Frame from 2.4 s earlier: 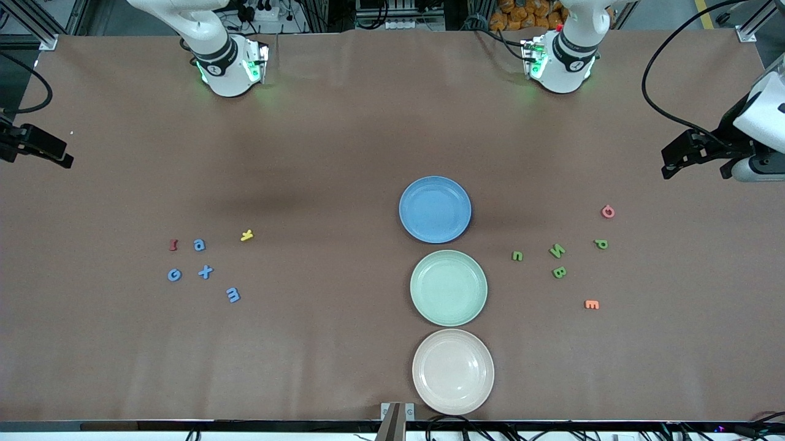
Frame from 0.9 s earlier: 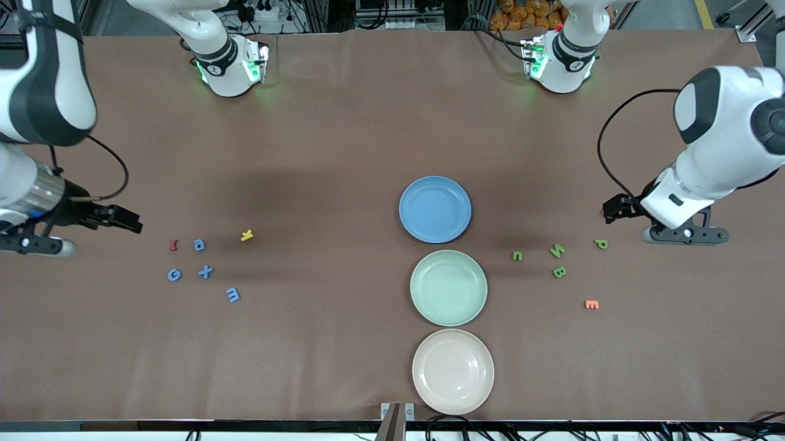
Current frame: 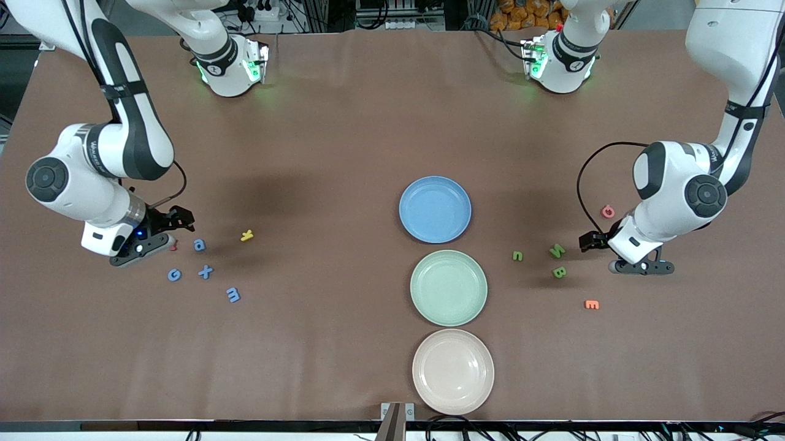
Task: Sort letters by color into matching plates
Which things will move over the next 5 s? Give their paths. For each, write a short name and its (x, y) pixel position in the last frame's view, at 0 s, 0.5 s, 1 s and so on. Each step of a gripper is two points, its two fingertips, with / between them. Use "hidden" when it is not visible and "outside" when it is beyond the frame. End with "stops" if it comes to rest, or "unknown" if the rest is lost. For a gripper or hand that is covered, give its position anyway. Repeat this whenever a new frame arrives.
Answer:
robot's left gripper: (584, 250)/(617, 251) (599, 244)/(629, 246) (590, 245)/(617, 246) (586, 246)/(612, 248) (595, 246)/(620, 247) (593, 245)/(616, 247) (594, 247)/(610, 248) (596, 249)/(604, 250) (590, 253)/(599, 254) (583, 254)/(592, 255) (529, 251)/(539, 252)
robot's right gripper: (158, 244)/(191, 228) (167, 252)/(198, 235) (177, 256)/(207, 240) (182, 255)/(211, 238) (181, 254)/(209, 238) (188, 252)/(208, 241) (194, 250)/(202, 245) (189, 248)/(198, 243) (217, 244)/(227, 242) (267, 238)/(276, 238) (341, 217)/(351, 218)

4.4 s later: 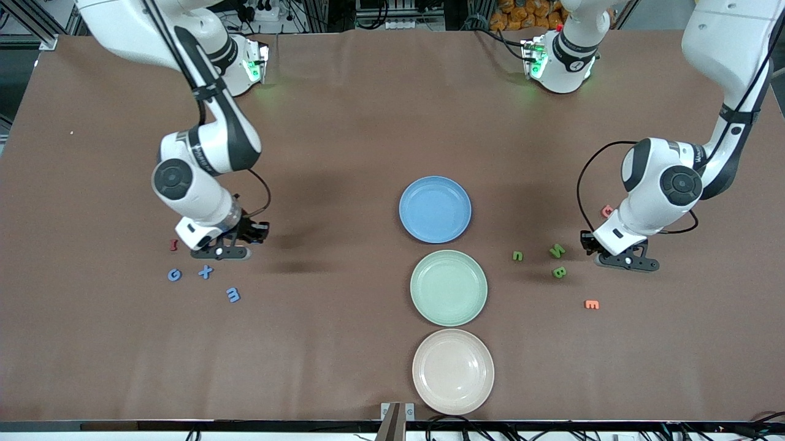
robot's left gripper: (588, 253)/(597, 255) (541, 250)/(551, 251) (497, 265)/(507, 267) (470, 284)/(479, 286) (456, 286)/(480, 291) (508, 280)/(544, 283) (542, 252)/(577, 262) (541, 241)/(570, 261) (538, 241)/(566, 260) (543, 242)/(569, 259) (539, 243)/(562, 258)
robot's right gripper: (251, 240)/(261, 240) (320, 224)/(330, 225) (381, 204)/(391, 205) (409, 189)/(418, 189) (422, 192)/(433, 192) (409, 199)/(441, 198) (356, 232)/(391, 233) (268, 275)/(303, 281) (193, 281)/(225, 295) (178, 275)/(203, 297) (180, 273)/(201, 296)

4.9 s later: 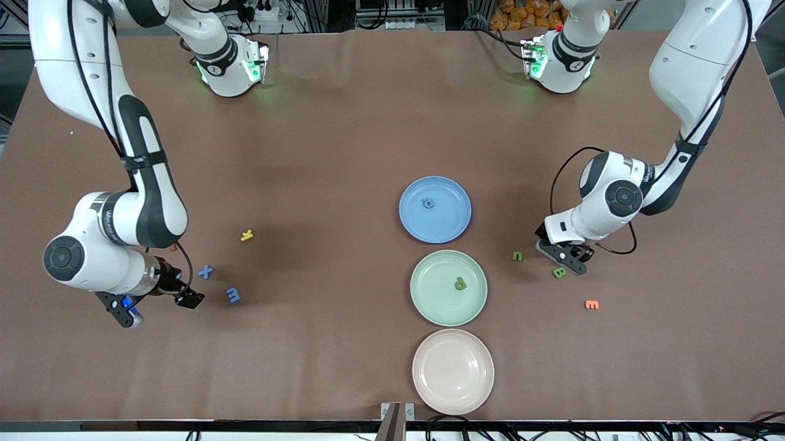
robot's left gripper: (540, 243)/(563, 259) (543, 247)/(558, 258) (546, 250)/(555, 257) (546, 263)/(556, 269) (508, 279)/(519, 286) (456, 282)/(467, 288) (450, 284)/(477, 297) (499, 297)/(531, 311) (536, 292)/(568, 304) (550, 287)/(582, 294) (548, 274)/(578, 276)
robot's right gripper: (179, 274)/(200, 297) (185, 270)/(204, 293) (189, 264)/(208, 286) (194, 263)/(211, 283) (200, 265)/(211, 277) (203, 267)/(209, 274) (203, 270)/(211, 273) (205, 271)/(215, 269) (275, 263)/(284, 258) (349, 241)/(357, 234) (394, 220)/(400, 213)

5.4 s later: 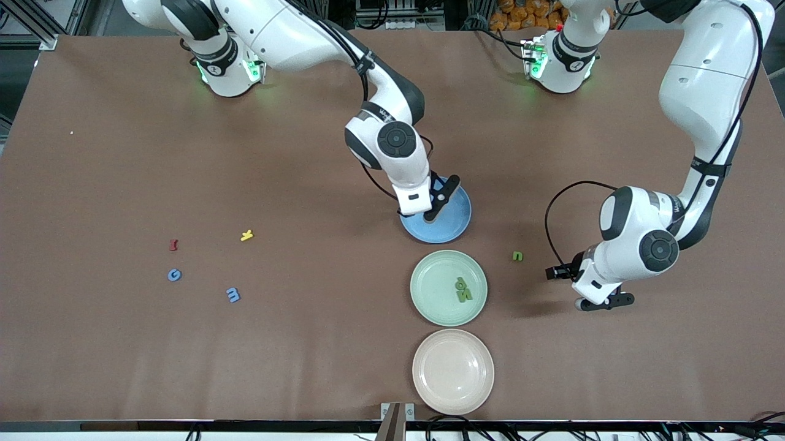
robot's left gripper: (550, 276)/(573, 273) (551, 280)/(573, 274) (549, 281)/(570, 274) (550, 281)/(569, 274) (547, 279)/(567, 272) (547, 278)/(566, 271) (549, 276)/(564, 271) (551, 276)/(562, 273) (530, 275)/(542, 272) (482, 264)/(495, 263) (451, 268)/(463, 267)
robot's right gripper: (419, 209)/(425, 200) (417, 214)/(436, 189) (369, 244)/(392, 219) (288, 289)/(315, 263) (216, 309)/(242, 282) (191, 311)/(218, 286) (203, 313)/(230, 289) (214, 310)/(240, 287) (217, 308)/(243, 286) (222, 305)/(240, 288) (227, 302)/(235, 295)

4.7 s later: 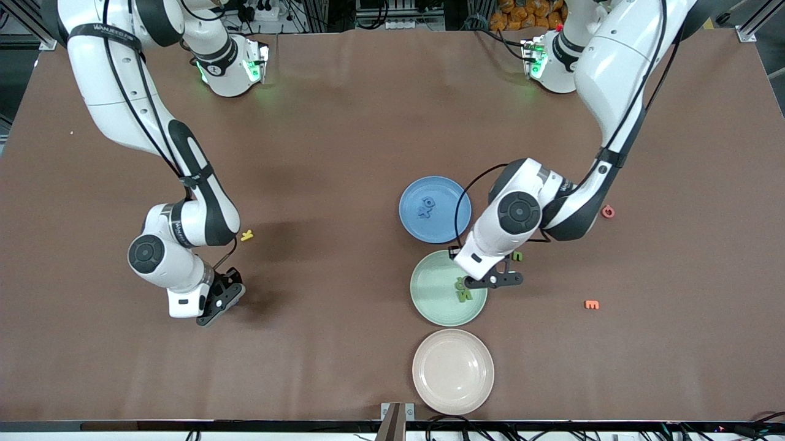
robot's left gripper: (461, 260)/(474, 259) (447, 281)/(459, 280) (450, 289)/(479, 285) (485, 277)/(518, 274) (508, 256)/(541, 258) (506, 250)/(538, 254) (509, 253)/(540, 257) (505, 255)/(534, 259) (506, 257)/(528, 260) (513, 259)/(521, 260) (511, 264)/(520, 265)
robot's right gripper: (227, 303)/(236, 294) (227, 302)/(235, 295) (242, 288)/(251, 283) (304, 257)/(314, 257) (367, 217)/(377, 217) (408, 191)/(417, 191) (425, 198)/(436, 198) (413, 201)/(445, 201) (372, 230)/(405, 229) (303, 272)/(338, 271) (232, 291)/(267, 287)

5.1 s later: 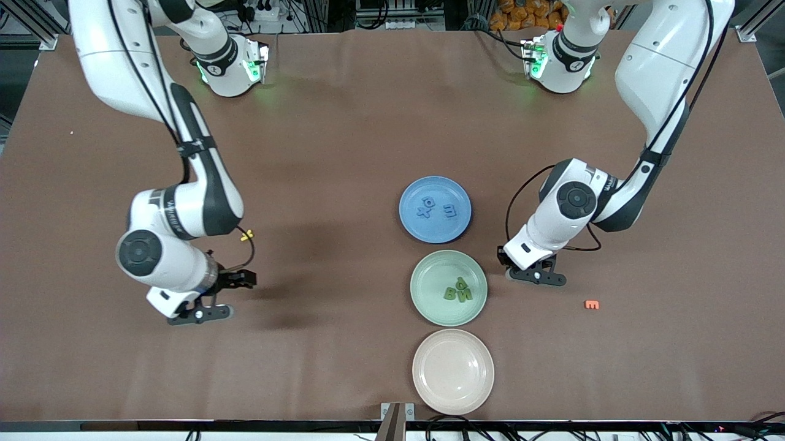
robot's left gripper: (508, 268)/(517, 269) (478, 282)/(488, 284) (451, 286)/(467, 290) (456, 289)/(491, 295) (507, 278)/(548, 280) (547, 253)/(594, 252) (594, 233)/(643, 229) (623, 210)/(673, 204) (640, 195)/(692, 188) (672, 179)/(726, 173) (675, 173)/(729, 166)
robot's right gripper: (217, 290)/(253, 285) (175, 285)/(210, 278) (148, 275)/(181, 264) (147, 277)/(179, 266) (154, 280)/(185, 269) (162, 280)/(184, 272) (166, 281)/(180, 276) (166, 282)/(178, 277) (165, 284)/(177, 279) (204, 282)/(217, 280) (278, 267)/(291, 266)

